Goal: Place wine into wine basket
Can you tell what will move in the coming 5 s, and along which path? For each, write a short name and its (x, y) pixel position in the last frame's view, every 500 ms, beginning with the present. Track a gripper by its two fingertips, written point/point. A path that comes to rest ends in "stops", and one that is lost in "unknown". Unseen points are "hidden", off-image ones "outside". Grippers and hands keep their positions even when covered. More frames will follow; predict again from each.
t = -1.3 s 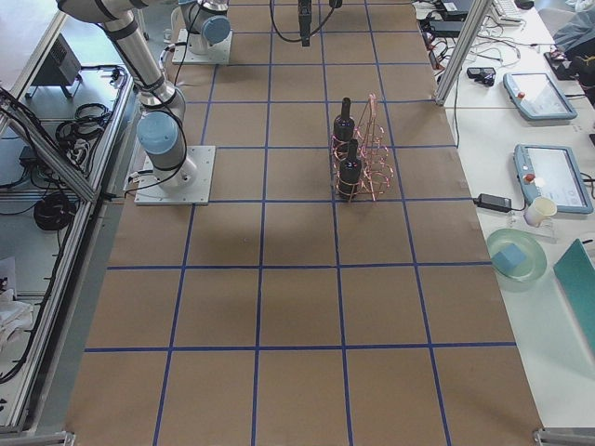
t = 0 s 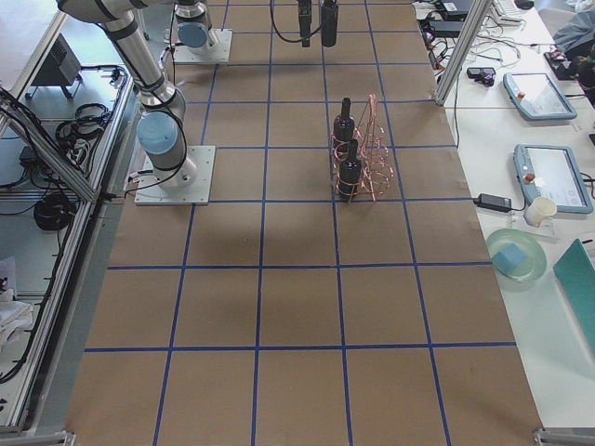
dark wine bottle: (328, 22) (315, 31) (302, 39) (296, 44) (291, 48) (288, 48) stops
robot's left gripper: outside (314, 9)/(315, 13) (302, 16)/(302, 20) (295, 23)/(295, 27) (292, 25)/(292, 29) (290, 26)/(290, 30) (287, 26)/(287, 30) (289, 16)/(290, 27) outside outside outside
robot's right gripper: (307, 28)/(306, 47) (307, 28)/(306, 47) (307, 28)/(306, 47) (307, 28)/(306, 47) (308, 29)/(306, 48) (308, 30)/(306, 48) (306, 31)/(305, 49) (305, 31)/(303, 50) (304, 29)/(302, 49) (303, 18)/(299, 38) (304, 10)/(300, 29)

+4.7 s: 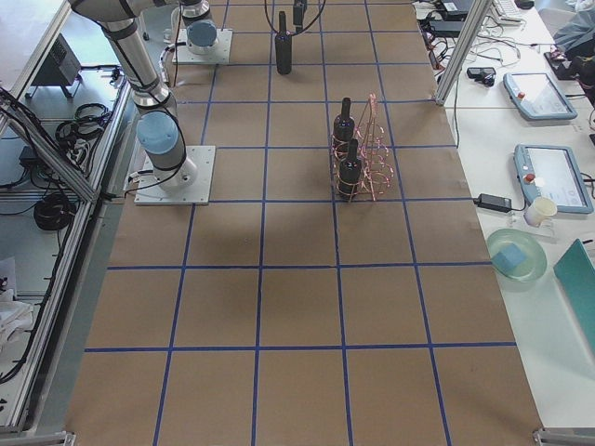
dark wine bottle: (284, 49) (284, 49) (284, 49) (284, 49) (284, 49) (284, 49) (284, 49) (284, 49) (286, 53) (289, 56) (292, 60)
robot's right gripper: (304, 13)/(300, 33) (304, 11)/(300, 29) (302, 10)/(298, 28) (302, 5)/(295, 21) (299, 0)/(290, 16) (294, 6)/(287, 20) (287, 15)/(282, 27) (284, 21)/(282, 26) (284, 20)/(283, 25) (291, 16)/(290, 21) (294, 23)/(294, 28)

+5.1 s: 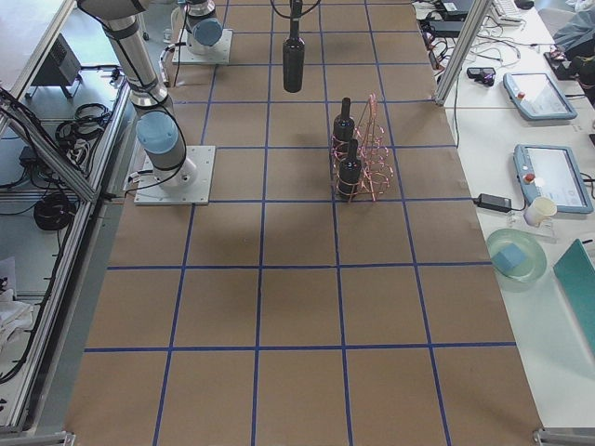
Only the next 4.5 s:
dark wine bottle: (293, 60) (303, 87) (316, 109) (336, 118) (355, 128) (354, 134) (352, 141) (351, 147) stops
robot's right gripper: (295, 25)/(295, 30) (305, 49)/(308, 55) (321, 76)/(325, 83) (348, 88)/(353, 95) (355, 96)/(360, 103) (352, 103)/(357, 109) (350, 112)/(355, 120) (352, 120)/(356, 128) (352, 117)/(357, 129) (339, 80)/(347, 101)

